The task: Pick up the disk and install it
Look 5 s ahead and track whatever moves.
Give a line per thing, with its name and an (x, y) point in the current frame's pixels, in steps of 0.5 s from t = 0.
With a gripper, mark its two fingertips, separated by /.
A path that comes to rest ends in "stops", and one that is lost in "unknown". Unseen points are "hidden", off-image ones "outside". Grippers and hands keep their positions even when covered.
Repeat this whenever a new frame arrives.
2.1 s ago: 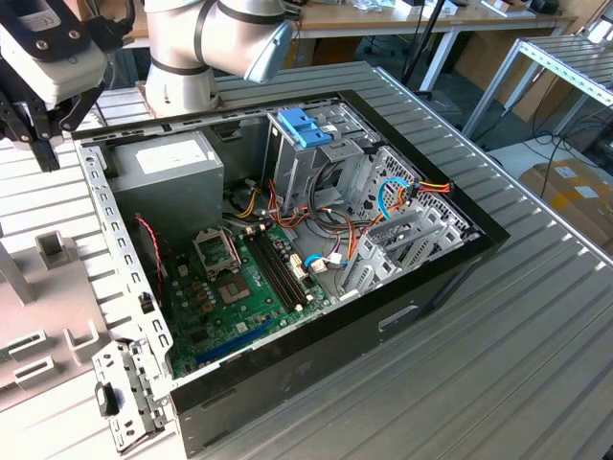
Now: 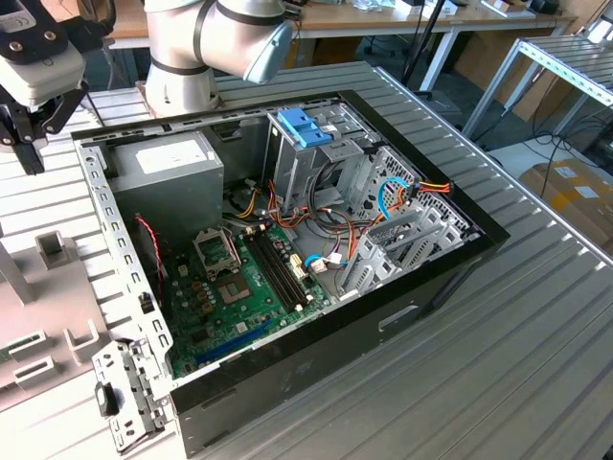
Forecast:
gripper: (47, 179)/(47, 180) (44, 180)/(43, 180) (40, 181)/(39, 181) (36, 182)/(35, 182) (33, 183)/(32, 183) (29, 184)/(28, 184) (24, 185)/(23, 185) (17, 187)/(16, 187) (11, 188)/(11, 188) (7, 189)/(6, 189) (1, 191)/outside

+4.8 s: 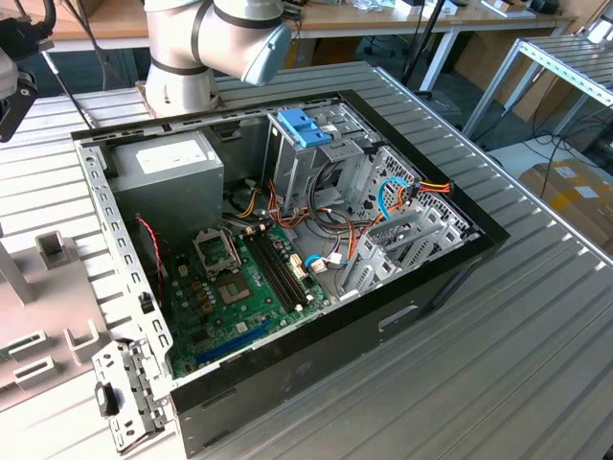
gripper: (3, 190)/(2, 190) outside outside outside outside outside outside outside outside outside outside

